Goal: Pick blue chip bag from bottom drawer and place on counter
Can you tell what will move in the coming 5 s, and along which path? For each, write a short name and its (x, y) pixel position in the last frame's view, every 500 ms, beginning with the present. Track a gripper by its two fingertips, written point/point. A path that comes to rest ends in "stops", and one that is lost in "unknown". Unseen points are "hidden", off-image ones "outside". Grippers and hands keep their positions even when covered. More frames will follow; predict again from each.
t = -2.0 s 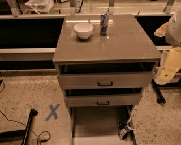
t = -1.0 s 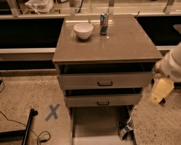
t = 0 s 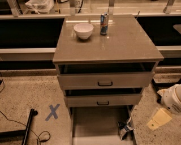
robot gripper: (149, 127)/(158, 92) (142, 131)/(154, 103) (131, 133)/(146, 112) (126, 137)/(141, 119) (126, 135)/(140, 120) (125, 132)/(137, 119) (122, 129)/(130, 119) (121, 128)/(129, 119) (123, 125)/(126, 120) (124, 124)/(125, 121) (124, 124)/(124, 121)

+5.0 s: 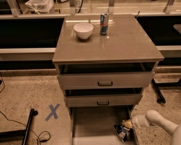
blue chip bag: (122, 130) (122, 130) (122, 130) (123, 131) (123, 131) (123, 131) (122, 131) (120, 129) (117, 126) (113, 127) (111, 126)
robot gripper: (124, 124)/(124, 121) (123, 124)/(124, 121) (123, 125)/(124, 121) (120, 129)/(127, 120) (119, 131)/(128, 119) (119, 130)/(128, 119) (121, 127)/(125, 120) (122, 125)/(124, 121) (122, 125)/(123, 121) (118, 126)/(119, 121) (114, 125)/(115, 119)

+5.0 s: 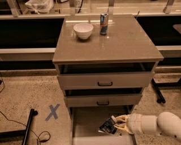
blue chip bag: (111, 126) (111, 121) (113, 116) (120, 104) (126, 88) (126, 70) (127, 56) (127, 43) (127, 31) (127, 26) (121, 37)
robot gripper: (114, 125)/(115, 119) (114, 120)/(115, 113) (117, 115)/(118, 108) (123, 102)/(124, 95) (129, 84)/(128, 76) (127, 65)/(127, 57) (126, 48)/(126, 40) (126, 34)/(126, 27) (126, 21)/(127, 13) (127, 16)/(128, 9) (127, 24)/(131, 12)

